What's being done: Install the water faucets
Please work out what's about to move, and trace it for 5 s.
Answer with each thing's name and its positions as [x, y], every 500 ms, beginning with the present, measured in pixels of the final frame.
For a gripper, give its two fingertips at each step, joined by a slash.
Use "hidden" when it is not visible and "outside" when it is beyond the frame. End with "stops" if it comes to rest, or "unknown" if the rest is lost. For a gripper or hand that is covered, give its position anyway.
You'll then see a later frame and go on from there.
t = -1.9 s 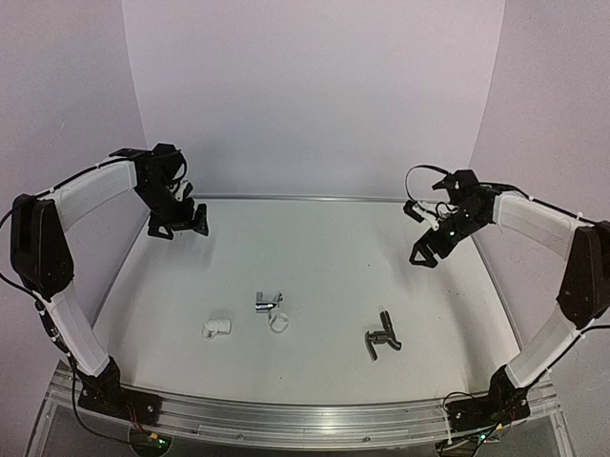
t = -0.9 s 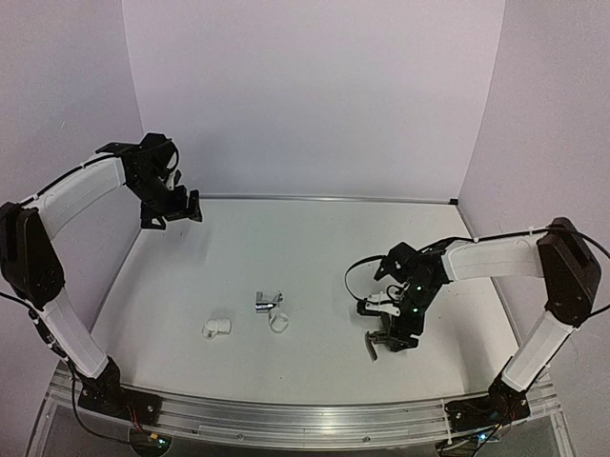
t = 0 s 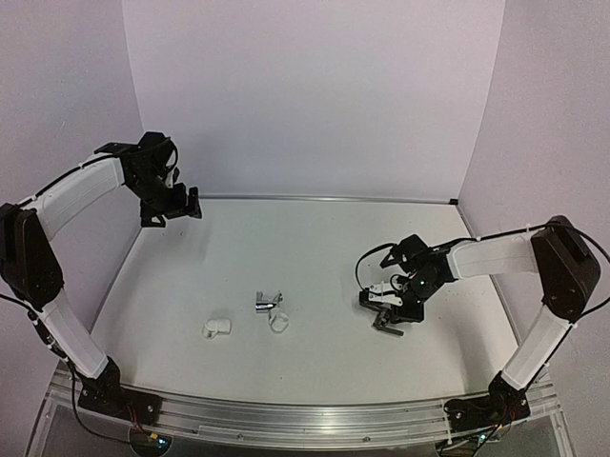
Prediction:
dark metal faucet with lever: [382, 316] [374, 308] [332, 242] [314, 233] [308, 230] [302, 228] [304, 231] [300, 217] [295, 214] stops
left gripper: [165, 226]/[202, 218] [180, 219]/[214, 208] [228, 203]/[248, 188] [266, 221]/[278, 204] [282, 227]/[291, 213] [286, 231]/[292, 216] [289, 229]/[294, 219] [284, 216]/[289, 205] [278, 213]/[284, 203] stops
right gripper: [390, 319]/[386, 308] [380, 309]/[377, 301] [339, 247]/[339, 237] [320, 237]/[320, 226] [314, 233]/[314, 222] [309, 231]/[309, 220] [315, 237]/[316, 198] [339, 218]/[353, 163] [347, 226]/[357, 165] [321, 237]/[323, 191] [310, 228]/[308, 197]

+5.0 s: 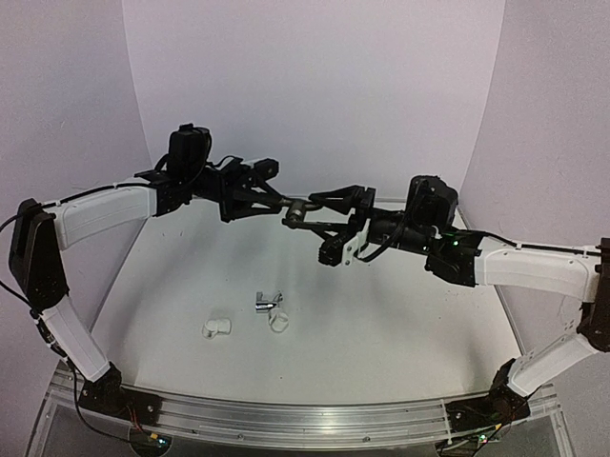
dark metal faucet with lever: [295, 211] [300, 213] [301, 217] [301, 221] [296, 224] [316, 223] [341, 233] [344, 234] [347, 236] [349, 238] [346, 214]
white plastic elbow fitting: [216, 328] [216, 328] [216, 328] [216, 328] [216, 328] [216, 328] [216, 328] [216, 328] [216, 328] [218, 327] [237, 272]
left gripper: [280, 211]/[286, 200] [285, 214]/[291, 203] [286, 217]/[291, 206] [286, 221]/[293, 211] [284, 231]/[290, 204] [225, 241]/[248, 222] [187, 279]/[203, 281] [197, 319]/[205, 311] [208, 343]/[213, 329] [219, 340]/[223, 327] [243, 283]/[241, 269]
right gripper: [311, 228]/[309, 197] [305, 227]/[303, 201] [302, 228]/[300, 203] [300, 229]/[297, 207] [299, 229]/[297, 210] [318, 227]/[319, 213] [344, 236]/[347, 225] [348, 237]/[351, 226] [351, 240]/[354, 229] [353, 241]/[356, 230] [350, 219]/[352, 207]

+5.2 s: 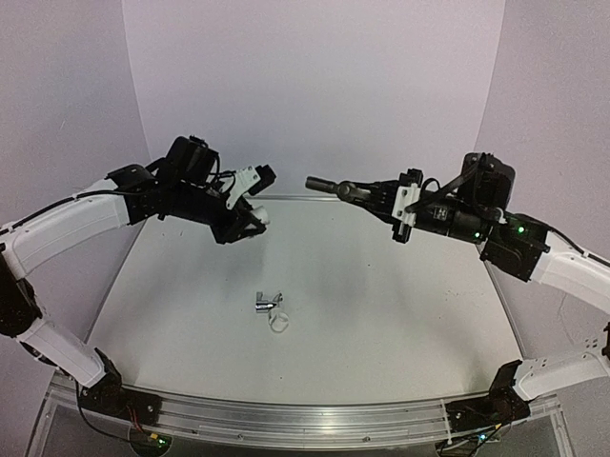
dark metal faucet with lever: [344, 190] [351, 224] [358, 230] [346, 255] [347, 249] [347, 252] [345, 262] [341, 269] [333, 263] [324, 246] [318, 224]
white plastic elbow fitting: [254, 218] [262, 252] [273, 265] [279, 260] [280, 257] [279, 253] [278, 259] [277, 267] [274, 264] [269, 254] [265, 238]
left gripper: [264, 230]/[257, 215] [273, 268]/[273, 240] [284, 281]/[285, 252] [292, 279]/[287, 248] [291, 276]/[286, 246] [291, 271]/[284, 242] [290, 276]/[284, 247] [289, 284]/[284, 256] [284, 281]/[281, 252] [280, 271]/[278, 242] [274, 253]/[274, 225]
right gripper: [347, 199]/[349, 184] [356, 234]/[356, 214] [362, 238]/[360, 217] [350, 255]/[348, 236] [349, 248]/[348, 230] [348, 250]/[347, 232] [345, 258]/[343, 242] [341, 266]/[339, 250] [335, 263]/[333, 246] [327, 256]/[326, 237] [321, 238]/[322, 221]

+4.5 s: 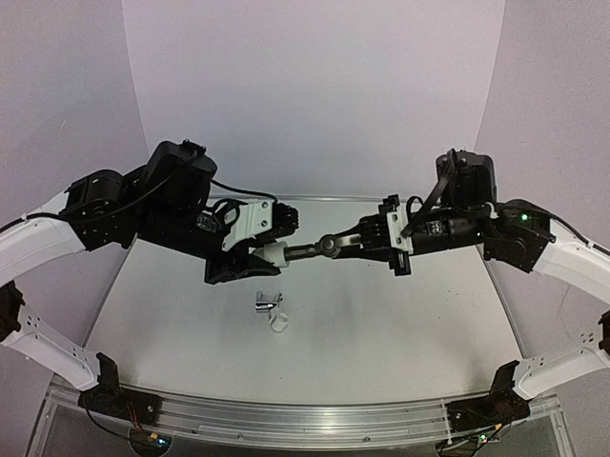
dark metal faucet with lever: [324, 248] [318, 226] [313, 205] [313, 198] [318, 196] [331, 197] [341, 198] [338, 203] [336, 193] [334, 176] [330, 165]
white plastic elbow fitting: [270, 255] [266, 239] [262, 224] [264, 215] [270, 204] [278, 197] [282, 192] [276, 194] [273, 186] [271, 175] [263, 169]
left gripper: [280, 272]/[278, 243] [275, 254]/[275, 226] [269, 238]/[272, 210] [268, 233]/[269, 198] [269, 231]/[255, 171] [271, 214]/[261, 167] [281, 209]/[283, 173] [283, 207]/[296, 180] [291, 201]/[296, 180] [288, 187]/[292, 170] [281, 177]/[284, 168]
right gripper: [328, 257]/[326, 238] [321, 239]/[322, 222] [315, 222]/[318, 207] [315, 213]/[317, 199] [324, 211]/[326, 194] [334, 210]/[337, 191] [342, 209]/[346, 190] [339, 212]/[343, 194] [338, 205]/[344, 186] [334, 193]/[340, 176] [329, 182]/[337, 168]

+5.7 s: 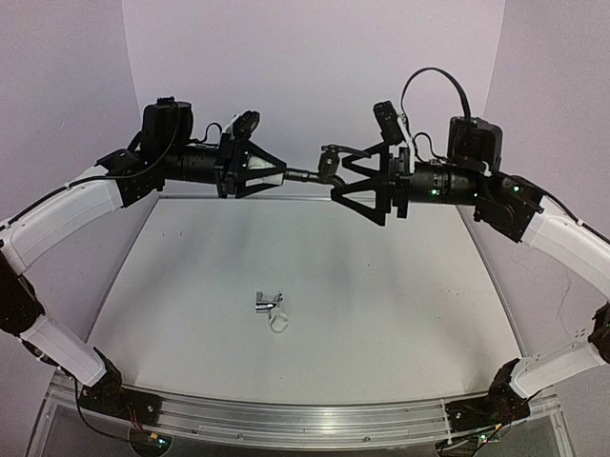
dark metal faucet with lever: [325, 169] [331, 165] [335, 168] [337, 174] [341, 185] [346, 191] [348, 190] [349, 188] [349, 184] [348, 178] [346, 175]
white plastic elbow fitting: [266, 170] [272, 171] [277, 175] [278, 179] [284, 188] [291, 192] [293, 189] [294, 182] [294, 178] [292, 172] [291, 170]
left gripper: [282, 184]/[287, 167] [289, 184]/[293, 163] [295, 188]/[298, 163] [296, 193]/[299, 166] [301, 202]/[305, 176] [308, 206]/[311, 180] [310, 203]/[313, 177] [311, 197]/[314, 171] [311, 191]/[314, 167] [310, 185]/[312, 161] [309, 183]/[310, 159]
right gripper: [331, 194]/[342, 161] [362, 200]/[377, 152] [388, 214]/[403, 150] [372, 223]/[377, 169] [352, 216]/[353, 175] [339, 207]/[340, 178] [338, 200]/[340, 178] [339, 196]/[341, 177] [340, 197]/[345, 164] [346, 201]/[356, 146] [348, 202]/[360, 148]

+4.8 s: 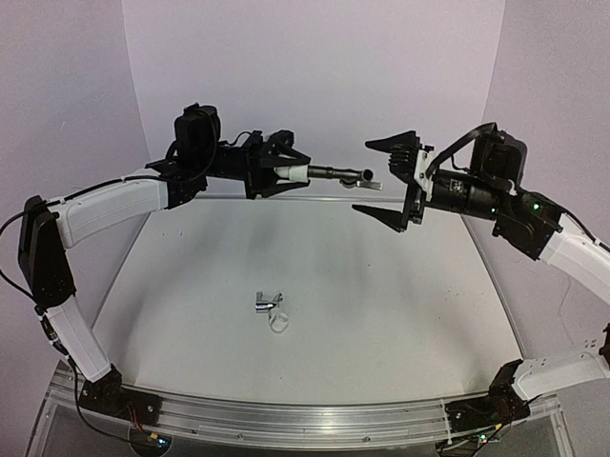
dark metal faucet with lever: [346, 176] [346, 173] [346, 170] [345, 168] [342, 166] [342, 167] [349, 170] [357, 182] [356, 180] [351, 173] [353, 154]
white plastic elbow fitting: [291, 171] [291, 169] [291, 167] [290, 160] [283, 155] [281, 158] [292, 166] [301, 175] [299, 176] [293, 170] [296, 149]
left gripper: [309, 184]/[311, 160] [309, 181]/[310, 157] [310, 179]/[310, 154] [308, 174]/[309, 152] [303, 169]/[302, 154] [292, 165]/[284, 152] [265, 154]/[244, 129] [263, 185]/[282, 152] [289, 197]/[297, 154] [308, 192]/[313, 163] [312, 169]/[312, 149]
right gripper: [352, 206]/[365, 144] [344, 198]/[355, 152] [337, 190]/[345, 160] [335, 182]/[342, 159] [332, 176]/[341, 158] [333, 176]/[343, 158] [343, 181]/[348, 160] [352, 188]/[355, 167] [355, 186]/[353, 166] [347, 179]/[349, 158] [346, 164]/[353, 141]

